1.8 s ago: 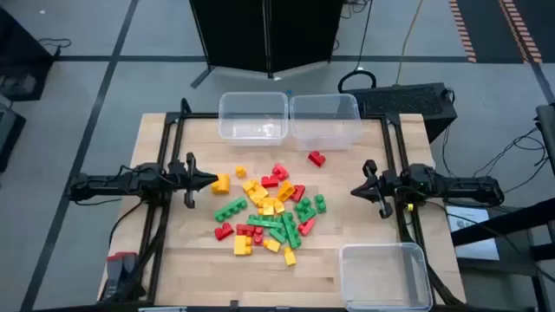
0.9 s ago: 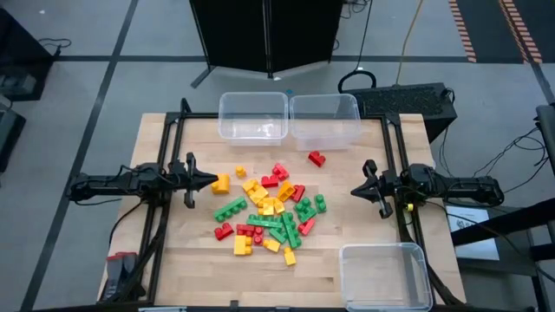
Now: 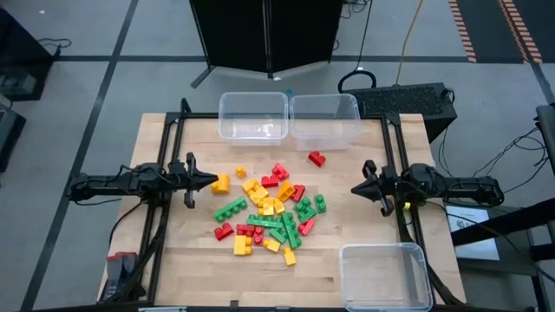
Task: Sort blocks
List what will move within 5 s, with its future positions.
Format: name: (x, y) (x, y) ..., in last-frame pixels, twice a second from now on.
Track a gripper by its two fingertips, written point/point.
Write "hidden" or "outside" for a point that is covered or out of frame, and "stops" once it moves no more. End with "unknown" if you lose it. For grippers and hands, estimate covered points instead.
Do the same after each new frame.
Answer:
robot's left gripper: (218, 179)/(218, 179) (216, 174)/(216, 174) (208, 165)/(208, 165) (168, 132)/(168, 132) (234, 167)/(234, 167) (238, 167)/(238, 167) (238, 152)/(238, 152) (236, 162)/(240, 175) (221, 168)/(225, 185) (210, 173)/(214, 190) (211, 176)/(213, 194)
robot's right gripper: (352, 190)/(352, 190) (354, 181)/(354, 181) (377, 158)/(377, 157) (398, 149)/(397, 149) (390, 147)/(389, 144) (379, 156)/(377, 149) (377, 157)/(376, 150) (377, 157)/(376, 150) (376, 157)/(375, 151) stops

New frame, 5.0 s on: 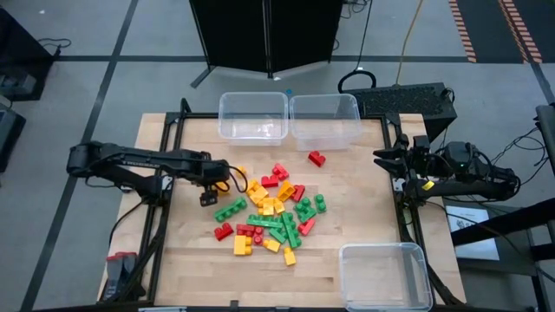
large yellow block: (220, 184) (223, 185) (232, 188) (234, 184) (236, 180) (242, 141) (243, 101) (246, 109) (244, 121) (243, 128) (241, 132)
robot's left gripper: (211, 176)/(213, 194) (217, 175)/(219, 192) (225, 178)/(225, 195) (229, 176)/(228, 191) (227, 173)/(230, 187) (236, 134)/(246, 148) (231, 100)/(243, 110) (235, 110)/(246, 120) (236, 109)/(248, 123) (243, 100)/(256, 117) (237, 152)/(248, 171)

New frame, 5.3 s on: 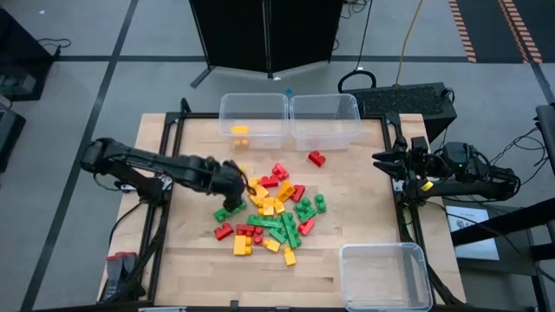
long green block: (230, 209) (230, 209) (229, 210) (230, 211) (244, 195) (277, 179) (314, 196) (350, 213) (359, 234) (367, 254) (372, 259)
robot's left gripper: (224, 178)/(235, 196) (223, 193)/(233, 210) (223, 196)/(233, 212) (228, 206)/(231, 210) (241, 202)/(241, 202) (285, 168)/(285, 168) (325, 181)/(325, 181) (355, 215)/(355, 215) (371, 243)/(371, 243) (368, 262)/(368, 262) (363, 268)/(363, 268)

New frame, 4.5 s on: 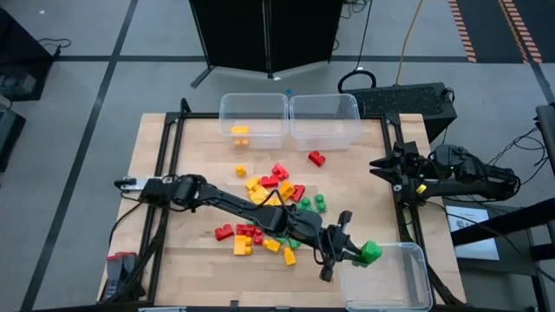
long green block: (367, 254) (372, 259) (378, 264) (382, 269) (379, 274) stops
robot's left gripper: (368, 262)/(368, 262) (363, 268)/(363, 268) (364, 267)/(362, 272) (371, 243)/(369, 258) (317, 158)/(323, 168) (314, 168)/(319, 177) (301, 175)/(308, 183) (294, 183)/(300, 192) (290, 192)/(294, 197) (300, 195)/(300, 195) (306, 159)/(306, 159)

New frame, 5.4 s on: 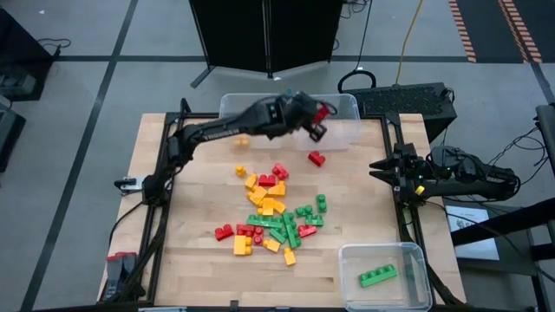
red block: (320, 114) (317, 114) (316, 120) (314, 127) (311, 135) (308, 142) stops
red block: (317, 159) (317, 159) (317, 159) (317, 159) (317, 159) (317, 159) (317, 159) (317, 159) (315, 159) (310, 160) (293, 171)
robot's left gripper: (313, 111)/(313, 111) (310, 110)/(310, 110) (308, 120)/(308, 120) (310, 123)/(311, 125) (314, 116)/(318, 124) (285, 95)/(291, 104) (274, 100)/(280, 110) (275, 110)/(281, 120) (272, 116)/(277, 126) (271, 119)/(276, 129) (271, 127)/(276, 137)
robot's right gripper: (369, 173)/(369, 166) (369, 173)/(369, 166) (369, 173)/(369, 166) (369, 173)/(369, 166) (366, 160)/(369, 155) (348, 156)/(348, 156) (341, 156)/(341, 156) (331, 160)/(331, 160) (325, 159)/(325, 159) (315, 170)/(315, 170) (298, 183)/(298, 183)

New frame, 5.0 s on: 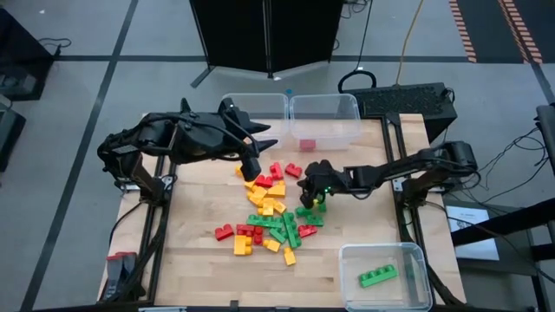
red block: (276, 171) (276, 171) (276, 171) (276, 171) (276, 171) (276, 171) (276, 171) (271, 171) (263, 171) stops
robot's left gripper: (271, 127)/(276, 137) (251, 125)/(256, 135) (275, 153)/(278, 162) (301, 154)/(302, 161) (302, 163)/(301, 173) (301, 159)/(300, 174) (297, 165)/(295, 179) (295, 172)/(294, 179) (297, 169)/(297, 169) (279, 172)/(278, 176) (284, 165)/(278, 178)
robot's right gripper: (298, 183)/(298, 183) (304, 185)/(304, 185) (366, 149)/(366, 149) (385, 150)/(385, 150) (385, 154)/(385, 154) (385, 155)/(385, 154) (385, 154)/(385, 154) (385, 154)/(385, 154) (385, 154)/(385, 154) (385, 158)/(385, 158) (386, 162)/(386, 162)

